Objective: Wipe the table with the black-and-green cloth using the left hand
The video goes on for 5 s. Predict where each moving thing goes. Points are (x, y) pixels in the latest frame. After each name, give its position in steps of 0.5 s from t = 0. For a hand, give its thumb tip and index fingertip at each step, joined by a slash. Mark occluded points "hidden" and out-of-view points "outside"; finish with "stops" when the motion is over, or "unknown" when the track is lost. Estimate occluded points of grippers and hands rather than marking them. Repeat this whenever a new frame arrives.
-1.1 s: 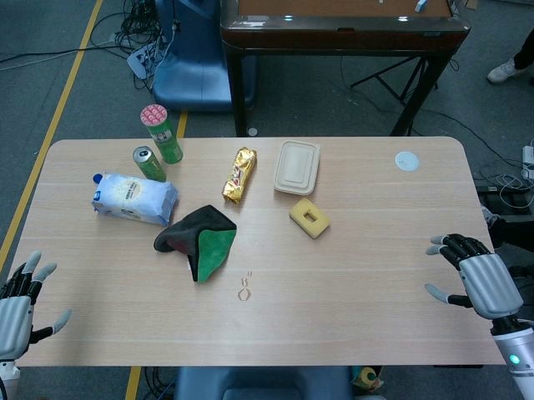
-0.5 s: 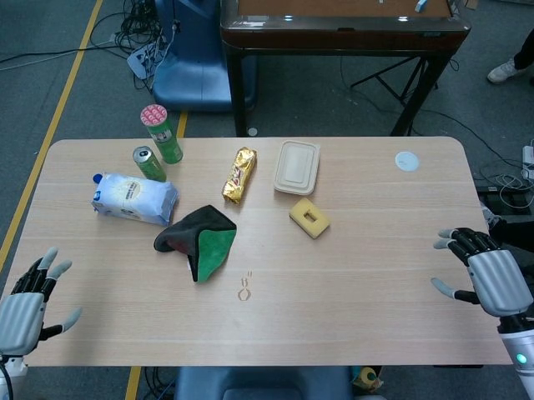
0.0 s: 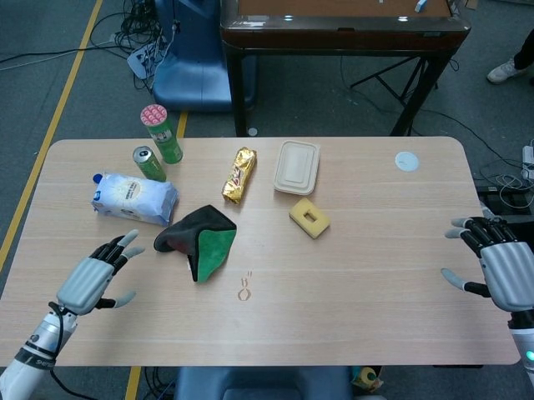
black-and-green cloth: (200, 239) (200, 239) (200, 240) (199, 242) (195, 261) (207, 279) (231, 302) (235, 302) (225, 287) (226, 287) (238, 296)
left robot hand: (134, 292)/(143, 249) (170, 279)/(188, 236) (183, 270)/(200, 233) (189, 267)/(201, 238) (191, 266)/(199, 248) (203, 283)/(214, 263) (225, 308)/(240, 289) (227, 310)/(245, 291) (217, 296)/(235, 279) (219, 298)/(238, 282) (231, 308)/(250, 292)
right robot hand: (441, 270)/(446, 235) (443, 270)/(447, 236) (445, 271)/(450, 236) (450, 272)/(455, 238) (450, 271)/(455, 238) (448, 272)/(452, 238) (450, 273)/(455, 239) (451, 273)/(456, 239) (450, 273)/(455, 239) (451, 274)/(456, 239) (455, 275)/(461, 240)

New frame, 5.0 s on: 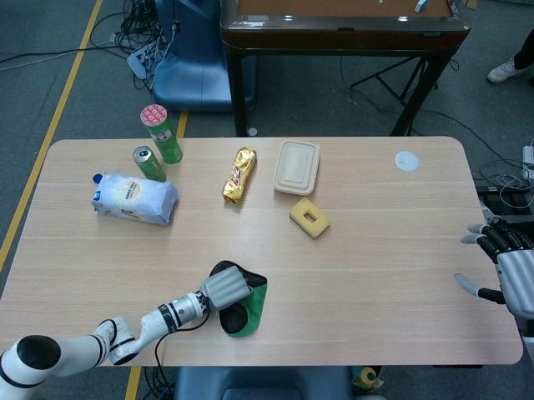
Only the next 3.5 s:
black-and-green cloth: (238, 296) (217, 279) (241, 309) (231, 292) (206, 258) (195, 239) stops
left robot hand: (231, 308)/(250, 292) (214, 292)/(232, 276) (239, 323)/(259, 308) (228, 306)/(247, 290) (202, 268)/(218, 250) (191, 245)/(211, 214) (183, 246)/(201, 203) (151, 254)/(155, 206)
right robot hand: (455, 275)/(461, 240) (451, 274)/(456, 239) (452, 274)/(457, 240) (451, 273)/(456, 239) (448, 273)/(453, 239) (449, 274)/(454, 240) (448, 274)/(453, 239) (444, 273)/(448, 239)

